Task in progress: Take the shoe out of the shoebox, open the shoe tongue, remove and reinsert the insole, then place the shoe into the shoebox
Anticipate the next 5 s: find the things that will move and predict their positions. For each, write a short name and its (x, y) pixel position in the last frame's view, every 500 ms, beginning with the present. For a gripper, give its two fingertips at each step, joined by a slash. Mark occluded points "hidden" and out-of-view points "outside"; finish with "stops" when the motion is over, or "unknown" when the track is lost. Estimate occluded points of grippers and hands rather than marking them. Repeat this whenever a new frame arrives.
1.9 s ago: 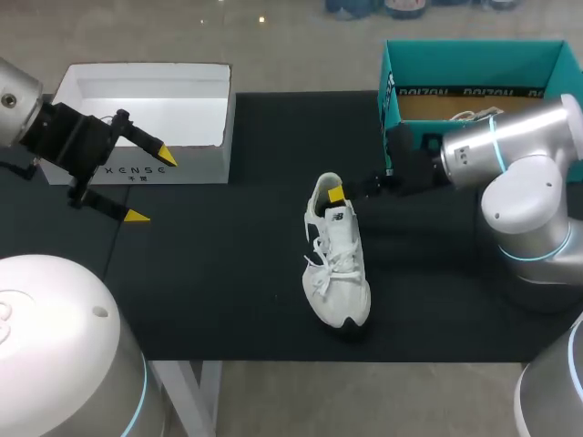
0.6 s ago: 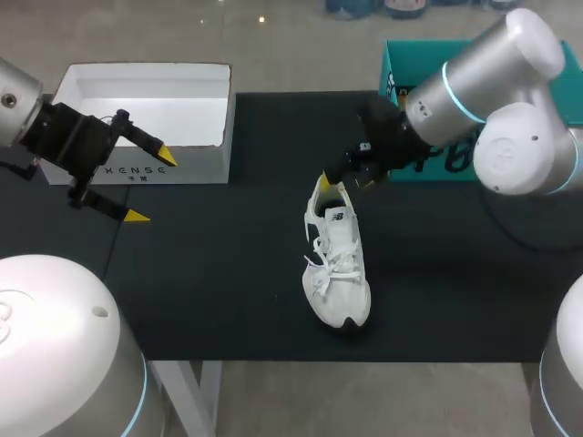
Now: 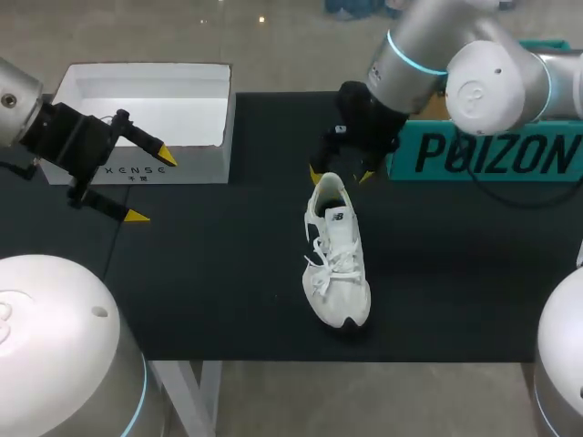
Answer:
robot's right gripper: (315, 182)/(354, 180) (327, 190)/(341, 189) (333, 218)/(333, 218) (326, 240)/(326, 240) (330, 226)/(330, 226) (329, 225)/(335, 225) (311, 231)/(347, 227) (307, 208)/(348, 203) (313, 196)/(355, 190) (330, 223)/(351, 221) (337, 234)/(337, 234)

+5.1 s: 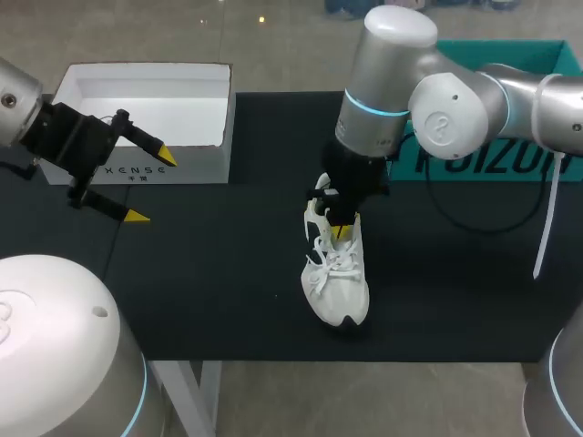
robot's right gripper: (335, 236)/(335, 236) (329, 210)/(330, 210) (321, 182)/(321, 182) (325, 190)/(328, 183) (316, 202)/(329, 170) (323, 198)/(333, 164) (328, 197)/(336, 167) (326, 199)/(332, 170) (324, 201)/(331, 172) (328, 198)/(335, 170) (329, 189)/(331, 179)

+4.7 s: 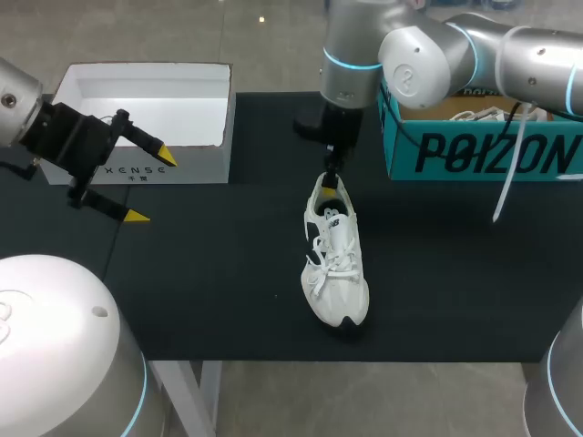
white sneaker: (334, 252) (334, 254) (327, 239) (328, 188) (360, 120) (393, 99) (401, 94) (428, 73) (450, 54) (458, 45) (472, 46)
robot's right gripper: (329, 195)/(334, 173) (330, 186)/(331, 183) (325, 179)/(326, 176) (332, 115)/(333, 112) (393, 35)/(395, 32) (427, 24)/(430, 21) (435, 23)/(438, 21) (500, 25)/(504, 25) (526, 25)/(529, 27) (530, 27)/(534, 28) (554, 29)/(558, 31)

